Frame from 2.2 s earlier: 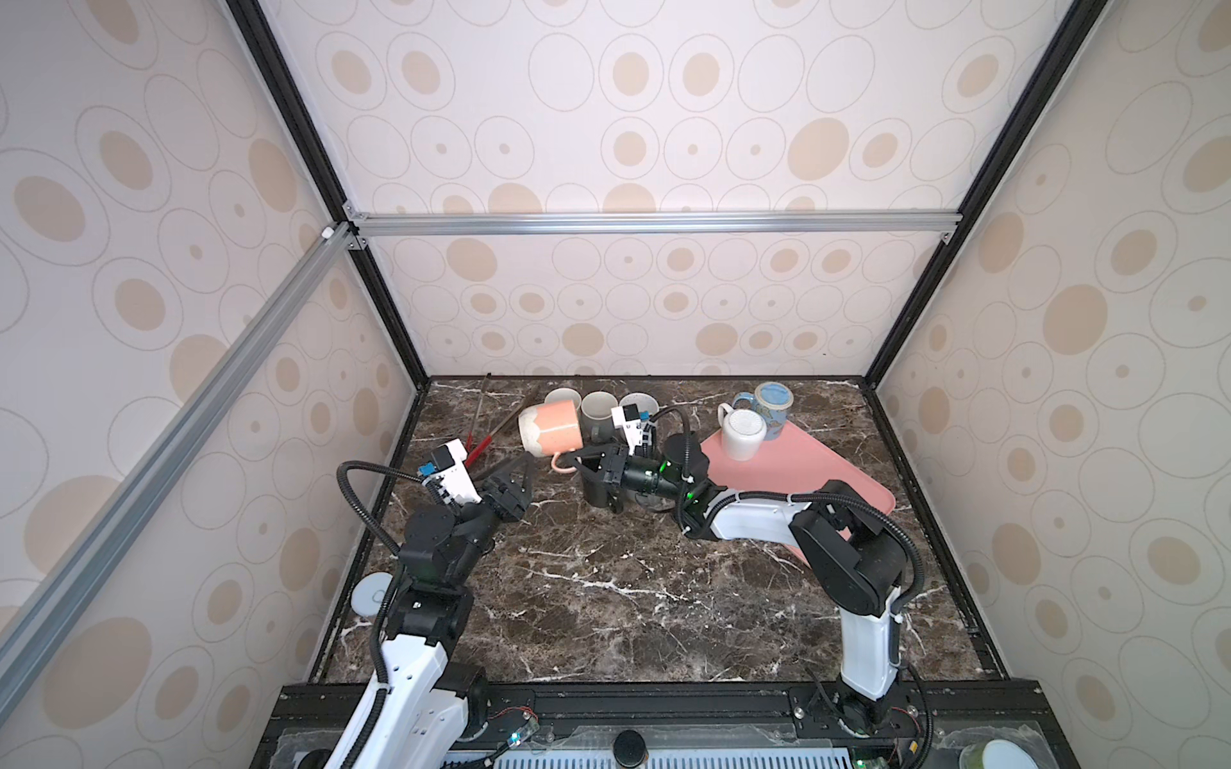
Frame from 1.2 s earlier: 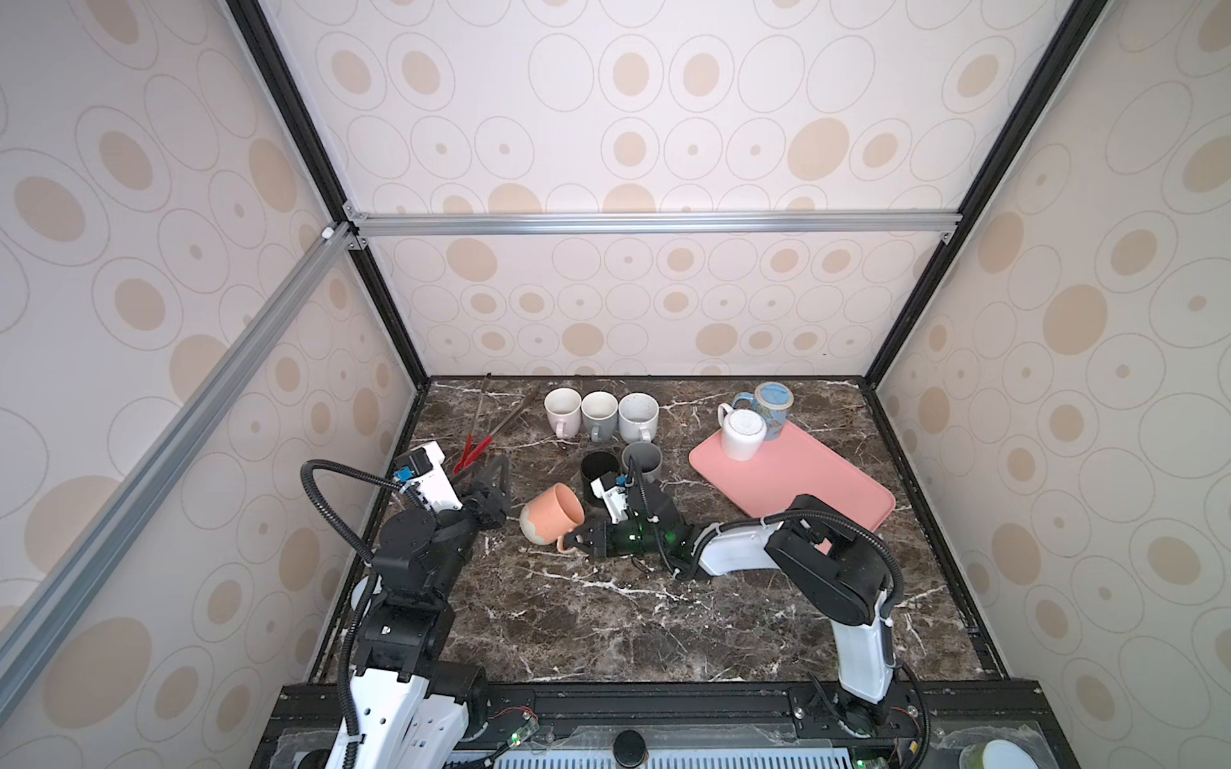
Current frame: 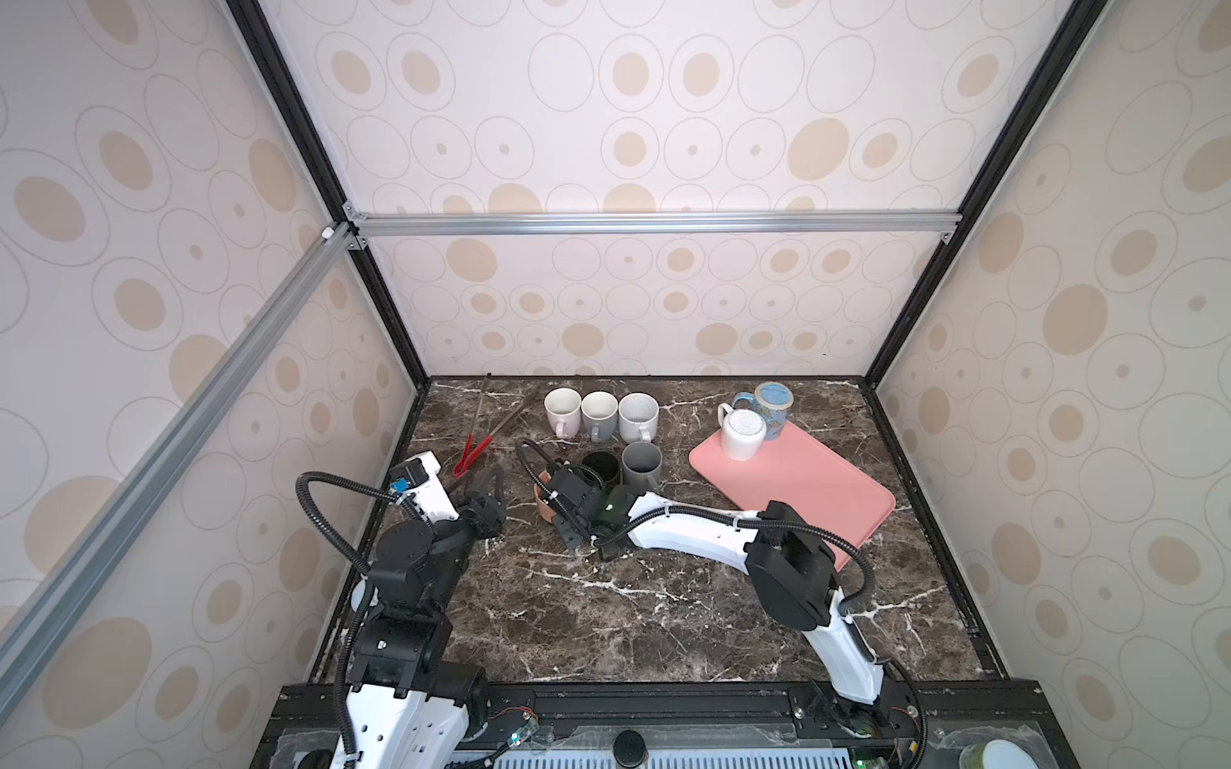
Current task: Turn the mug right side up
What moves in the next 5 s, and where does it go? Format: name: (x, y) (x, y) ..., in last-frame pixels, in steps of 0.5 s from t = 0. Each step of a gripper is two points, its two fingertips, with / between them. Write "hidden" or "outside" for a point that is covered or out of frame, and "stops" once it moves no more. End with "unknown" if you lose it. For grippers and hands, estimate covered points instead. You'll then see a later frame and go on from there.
white mug: (742, 433) (742, 433) (742, 433) hidden (742, 433) (742, 433) (743, 435) (744, 440) (766, 474) stops
robot's left gripper: (475, 474)/(498, 467) (475, 474)/(500, 467) (478, 476)/(505, 469) (510, 468)/(531, 462) (581, 455)/(601, 453) (649, 425)/(669, 426) (665, 426)/(684, 426) (669, 431)/(688, 432) (673, 430)/(691, 431) (673, 446)/(693, 452) (709, 447)/(726, 465)
robot's right gripper: (570, 516)/(576, 512) (564, 506)/(574, 500) (555, 493)/(572, 483) (595, 427)/(617, 417) (719, 405)/(741, 404) (715, 395)/(735, 393) (715, 407)/(735, 402) (716, 414)/(732, 409) (727, 451)/(741, 448) (740, 482)/(755, 480) (766, 483)/(783, 485)

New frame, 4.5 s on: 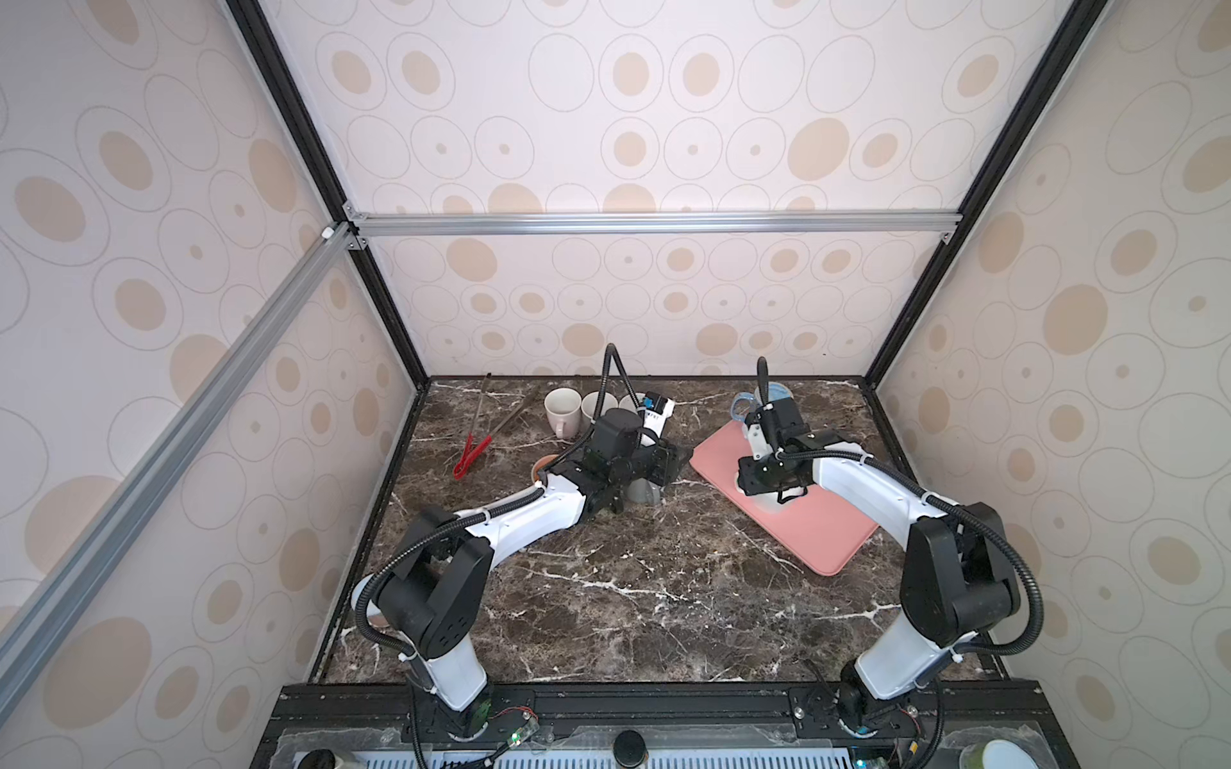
white mug: (767, 483) (769, 483) (770, 483) (771, 484) (771, 484) (771, 484) (771, 482) (765, 467) (752, 433) (764, 381) (760, 333)
robot's left gripper: (674, 446)/(694, 453) (714, 448)/(731, 466) (746, 462)/(757, 489) (752, 467)/(757, 485) (752, 475)/(756, 488) (753, 479)/(756, 488) (754, 478)/(756, 483) (742, 467)/(745, 471) (731, 446)/(735, 446) (739, 402)/(742, 402) (727, 362)/(729, 363)
robot's right gripper: (741, 483)/(756, 481) (769, 482)/(785, 485) (786, 487)/(801, 493) (785, 487)/(799, 494) (782, 485)/(796, 492) (781, 484)/(795, 492) (782, 479)/(797, 488) (791, 466)/(807, 475) (792, 458)/(804, 470) (801, 423)/(807, 429) (767, 410)/(770, 408)

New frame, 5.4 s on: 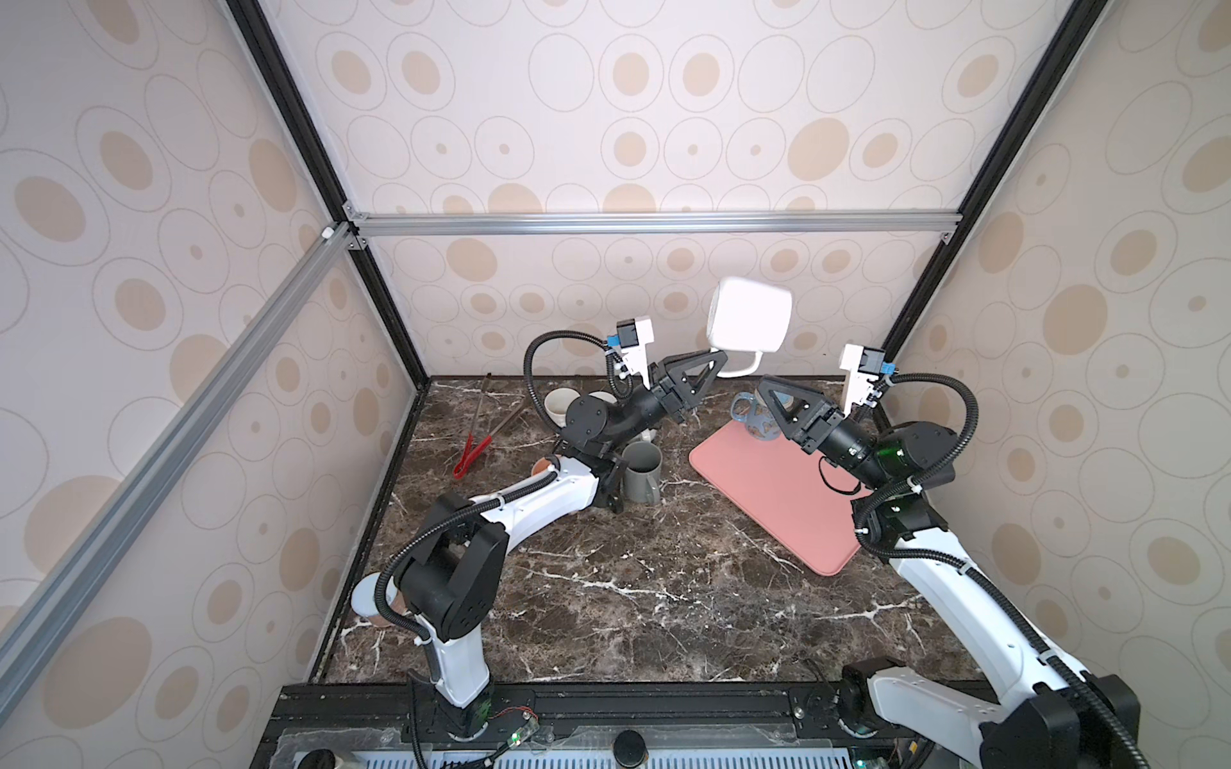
white mug: (748, 317) (737, 310) (738, 313) (733, 321) (719, 335) (698, 354) (653, 423) (650, 478) (648, 533) stops
robot's left gripper: (719, 352)/(720, 355) (712, 348)/(712, 351) (712, 354)/(712, 357) (709, 354)/(709, 356) (688, 361)/(693, 371) (616, 381)/(636, 389) (554, 411)/(584, 415) (539, 424)/(572, 425) (537, 430)/(571, 432) (535, 435)/(571, 437) (567, 433)/(600, 437)
robot's right gripper: (760, 385)/(762, 381) (745, 369)/(745, 364) (728, 369)/(728, 363) (725, 358)/(725, 356) (718, 363)/(718, 362) (702, 386)/(705, 386) (634, 477)/(638, 473) (638, 530)/(642, 525) (663, 549)/(668, 546) (658, 549)/(676, 538) (691, 473)/(715, 466)

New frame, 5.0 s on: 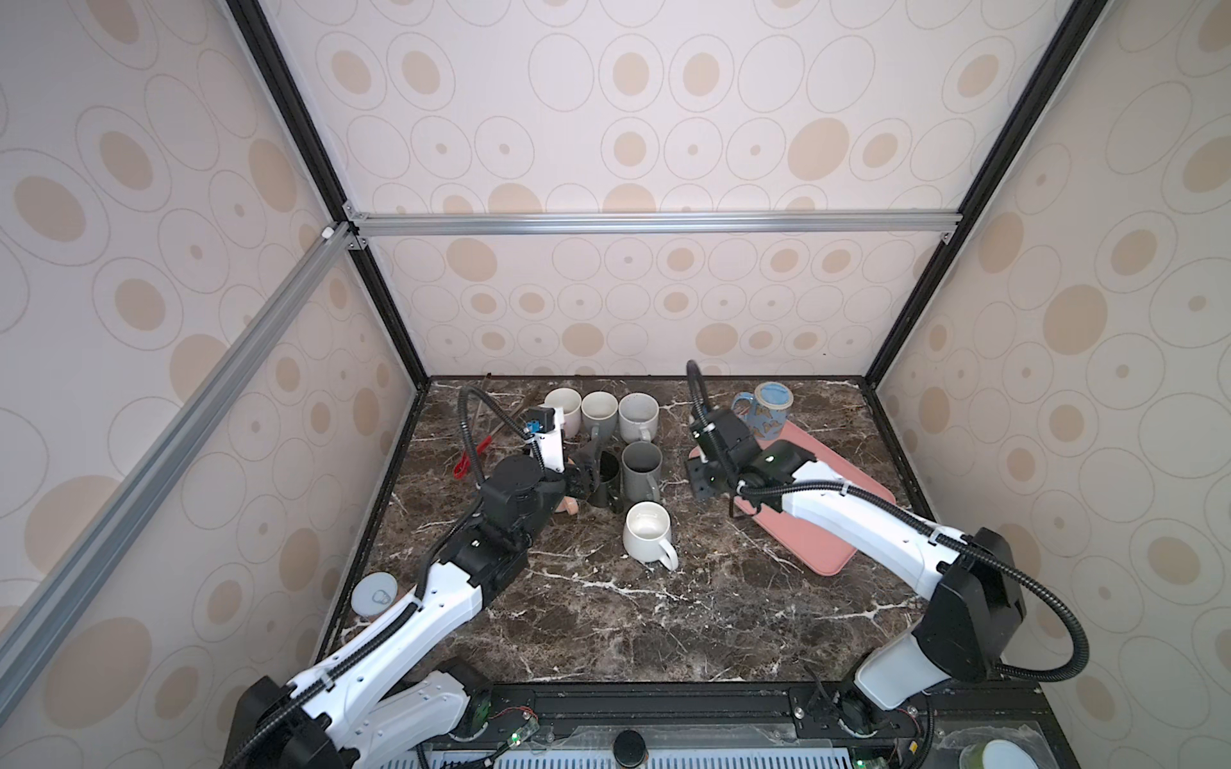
blue butterfly mug: (767, 409) (767, 409) (767, 409) (767, 409) (763, 422) (757, 440) (750, 461) stops
robot's left gripper: (567, 433)/(600, 437) (632, 398)/(657, 402) (673, 394)/(695, 398) (675, 401)/(696, 406) (682, 407)/(702, 412) (695, 414)/(716, 421) (701, 433)/(721, 455) (715, 442)/(729, 468) (731, 452)/(737, 463) (736, 461)/(739, 466) (740, 470)/(744, 475)
robot's right gripper: (691, 473)/(715, 466) (761, 409)/(789, 411) (766, 381)/(793, 384) (758, 376)/(783, 378) (751, 389)/(771, 389) (745, 406)/(762, 406) (730, 426)/(743, 426) (727, 429)/(739, 428) (731, 428)/(744, 427) (739, 422)/(754, 422) (772, 426)/(789, 431)

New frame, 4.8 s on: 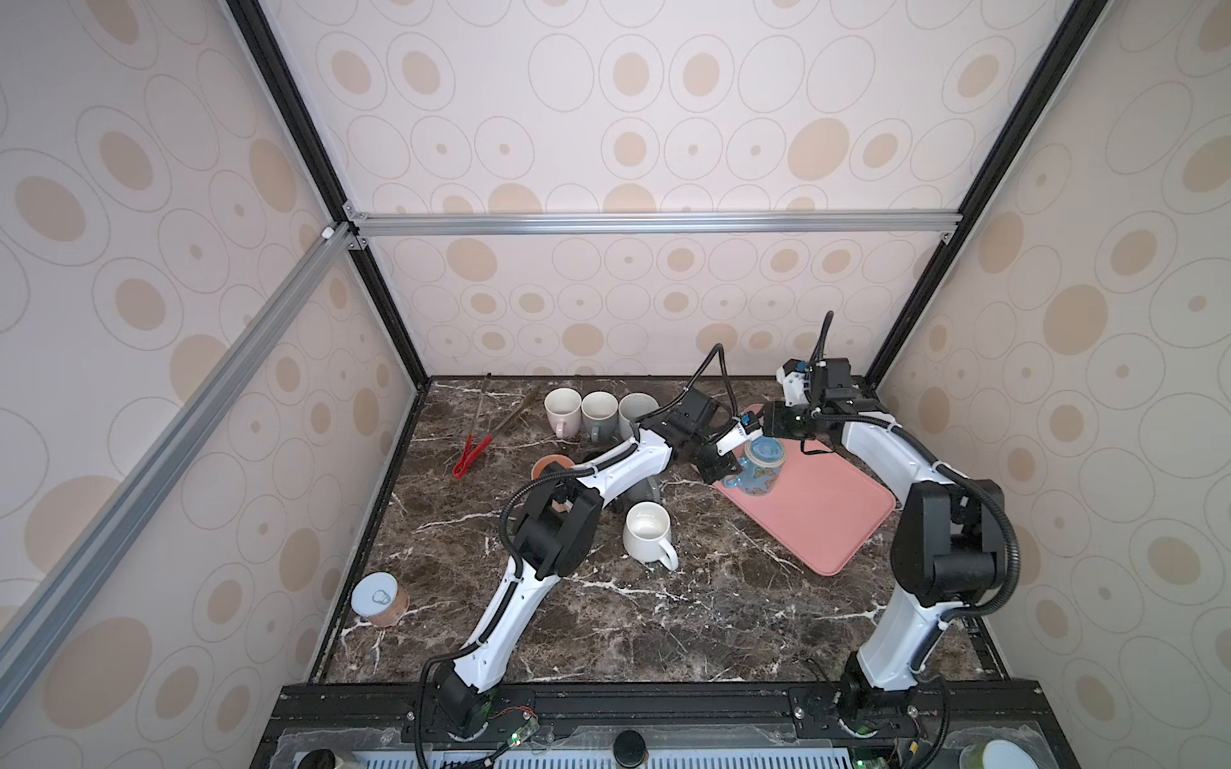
blue butterfly mug: (758, 465) (758, 465) (746, 462) (744, 458) (748, 460) (746, 456) (747, 452) (748, 447) (746, 435) (717, 382) (678, 337)
robot's left gripper: (739, 465)/(742, 471) (740, 469)/(744, 473) (727, 462)/(732, 463) (729, 462)/(734, 463) (733, 467)/(739, 471) (725, 453)/(741, 463) (724, 458)/(740, 467) (731, 455)/(736, 458) (733, 440)/(739, 443) (705, 405)/(710, 405) (667, 360)/(670, 360)
robot's right gripper: (754, 421)/(770, 423) (779, 428)/(796, 433) (775, 444)/(789, 453) (771, 439)/(784, 449) (768, 442)/(781, 452) (762, 446)/(775, 456) (756, 446)/(768, 456) (763, 437)/(776, 446) (787, 416)/(799, 425) (770, 416)/(779, 426) (716, 401)/(721, 404)

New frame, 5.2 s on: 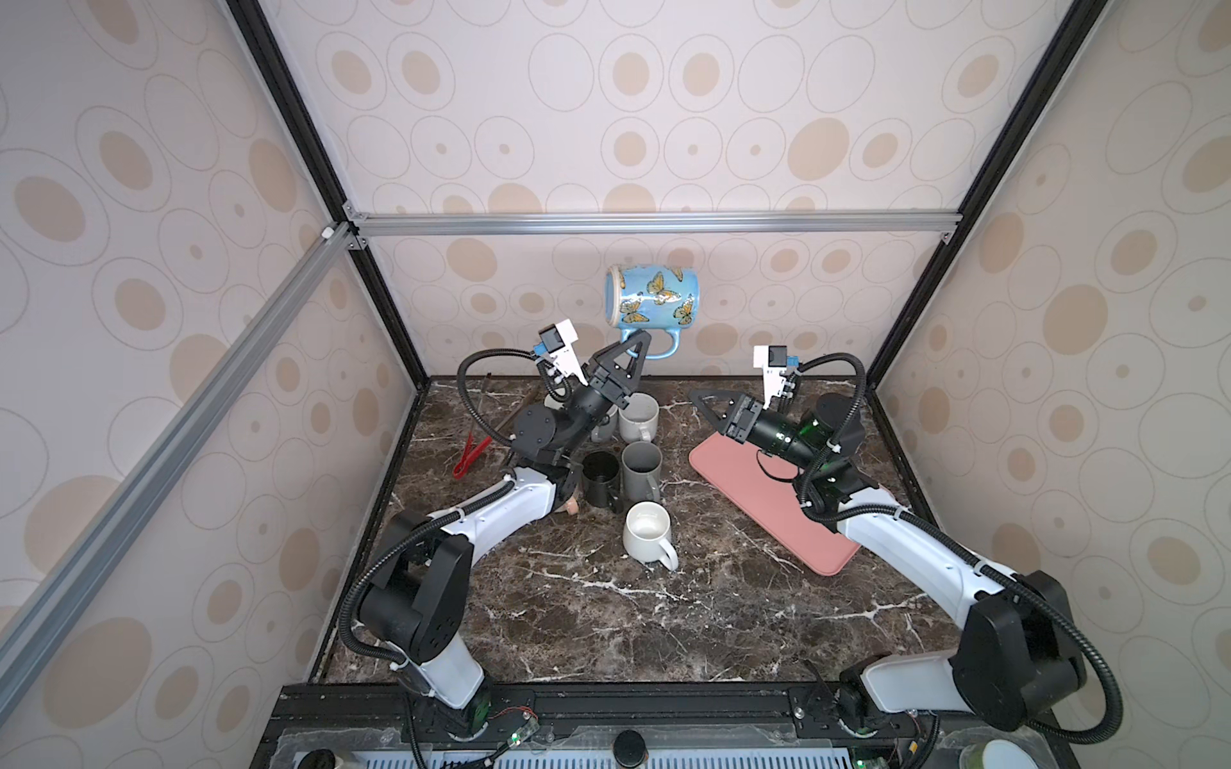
blue butterfly mug: (652, 300) (637, 294) (631, 296) (631, 299) (628, 306) (622, 320) (616, 337) (594, 416) (583, 494) (578, 541) (581, 535)
robot's left gripper: (645, 335)/(646, 336) (630, 333)/(630, 335) (625, 337)/(625, 340) (627, 340)/(627, 342) (628, 346)/(628, 352) (618, 359)/(624, 364) (579, 384)/(597, 388) (518, 414)/(546, 414) (483, 427)/(516, 424) stops
robot's right gripper: (691, 393)/(694, 394) (664, 363)/(662, 357) (648, 349)/(644, 345) (636, 343)/(634, 342) (633, 347)/(631, 346) (630, 354)/(628, 354) (628, 369)/(628, 369) (606, 444)/(610, 443) (584, 544)/(589, 538) (599, 557)/(605, 551) (597, 551)/(609, 538)

